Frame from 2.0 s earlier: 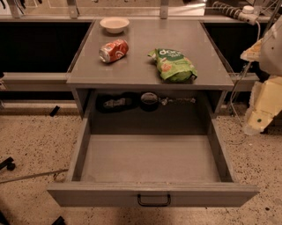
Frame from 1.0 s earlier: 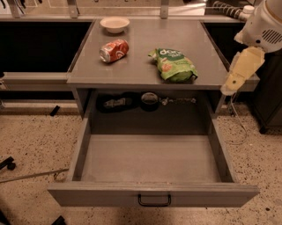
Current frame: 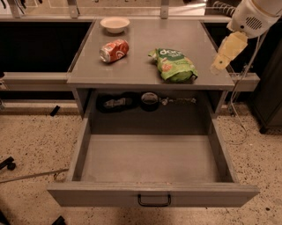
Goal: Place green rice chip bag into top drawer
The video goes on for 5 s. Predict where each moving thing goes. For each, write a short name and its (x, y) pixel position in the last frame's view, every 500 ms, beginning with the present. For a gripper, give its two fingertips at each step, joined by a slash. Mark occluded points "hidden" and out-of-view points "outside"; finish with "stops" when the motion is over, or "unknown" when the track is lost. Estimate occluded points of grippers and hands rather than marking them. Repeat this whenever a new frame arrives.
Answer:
robot gripper: (215, 72)/(219, 53) (204, 72)/(209, 54) (183, 73)/(190, 57) (176, 74)/(183, 59) (171, 79)/(178, 62) (166, 83)/(173, 65) (166, 82)/(172, 69) (172, 79)/(177, 67) (177, 79)/(181, 66) (182, 80)/(185, 66) (186, 82)/(189, 67)

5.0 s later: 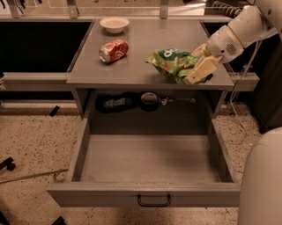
green rice chip bag: (179, 66) (182, 67) (195, 75) (195, 101) (186, 108) (167, 122) (147, 136) (146, 141) (145, 146) (144, 139) (142, 138)
robot gripper: (186, 82)/(189, 67) (194, 84)/(195, 66) (209, 94)/(209, 74) (213, 122)/(212, 100) (203, 128)/(203, 105) (184, 143)/(184, 121) (165, 157)/(164, 137) (161, 163)/(160, 143) (156, 169)/(156, 149) (153, 161)/(154, 142) (149, 157)/(150, 139)

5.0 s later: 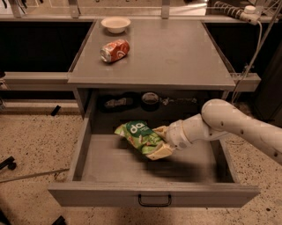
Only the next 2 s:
robot gripper: (149, 157)/(150, 139) (145, 156)/(147, 139) (146, 156)/(148, 139) (146, 157)/(147, 138) (146, 160)/(145, 136)

